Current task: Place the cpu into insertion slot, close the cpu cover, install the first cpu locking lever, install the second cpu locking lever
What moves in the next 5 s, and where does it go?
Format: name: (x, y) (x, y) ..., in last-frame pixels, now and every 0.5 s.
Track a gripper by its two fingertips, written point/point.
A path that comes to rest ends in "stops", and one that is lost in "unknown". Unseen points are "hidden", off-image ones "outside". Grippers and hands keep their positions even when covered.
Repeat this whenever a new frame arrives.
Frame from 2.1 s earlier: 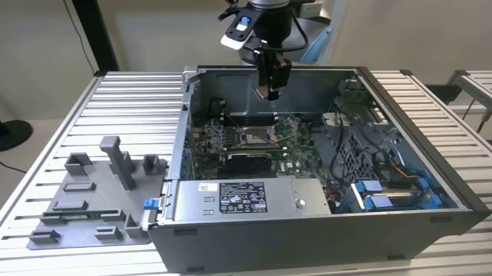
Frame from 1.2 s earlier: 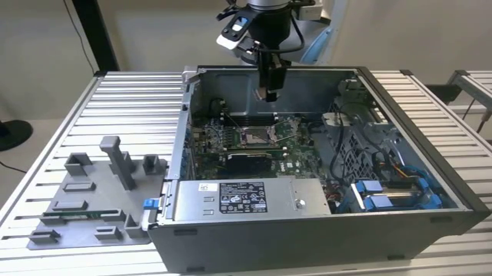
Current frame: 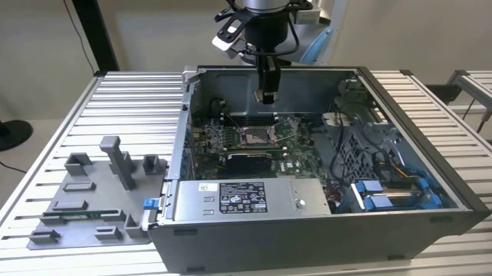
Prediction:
cpu chip: (266, 96) (264, 96) (261, 96) (257, 96) (257, 96) (258, 97) (259, 99) (260, 100) (261, 102) (261, 105) (260, 108)
gripper: (266, 96)/(266, 96) (264, 97)/(264, 97) (257, 97)/(257, 97) (255, 96)/(255, 96) (255, 97)/(255, 97) (255, 98)/(255, 98) (257, 100)/(257, 100) (258, 100)/(258, 100) (259, 102)/(259, 102) (258, 105)/(258, 105) (258, 108)/(258, 108)

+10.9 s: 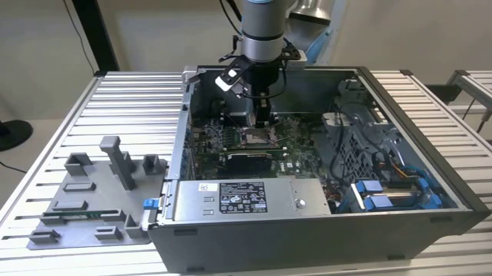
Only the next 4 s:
cpu chip: (259, 120) (258, 123) (258, 125) (258, 126) (258, 128) stops
gripper: (258, 121)/(258, 121) (257, 123)/(257, 123) (257, 125)/(257, 125) (257, 127)/(257, 127) (257, 128)/(257, 128) stops

